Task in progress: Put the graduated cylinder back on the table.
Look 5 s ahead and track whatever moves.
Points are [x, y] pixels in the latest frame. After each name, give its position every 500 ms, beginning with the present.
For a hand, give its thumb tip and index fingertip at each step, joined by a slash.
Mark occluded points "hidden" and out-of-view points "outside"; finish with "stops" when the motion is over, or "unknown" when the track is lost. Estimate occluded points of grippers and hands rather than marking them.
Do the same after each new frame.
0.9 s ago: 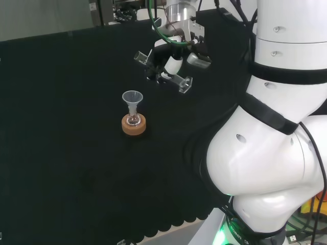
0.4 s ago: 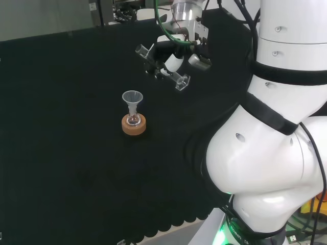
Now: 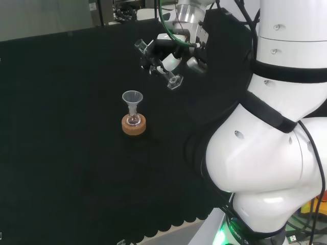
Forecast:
clear graduated cylinder: [157, 64] [154, 66] [150, 70] [145, 70] [145, 72] [144, 73] [143, 74] [144, 75] [145, 76] [147, 77] [149, 77]
five-fingered robot hand: [153, 68]/[145, 58] [149, 71]/[142, 61] [145, 76]/[137, 66] [141, 76]/[133, 66] [140, 78]/[132, 68] [138, 78]/[131, 68] [138, 79]/[131, 69] [139, 81]/[131, 70] [139, 82]/[132, 72] [140, 82]/[133, 72] [142, 81]/[135, 71]

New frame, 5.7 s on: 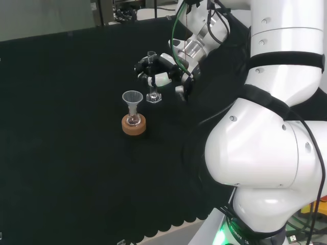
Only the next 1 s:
five-fingered robot hand: [144, 79]/[137, 68] [147, 74]/[140, 61] [149, 69]/[143, 52]

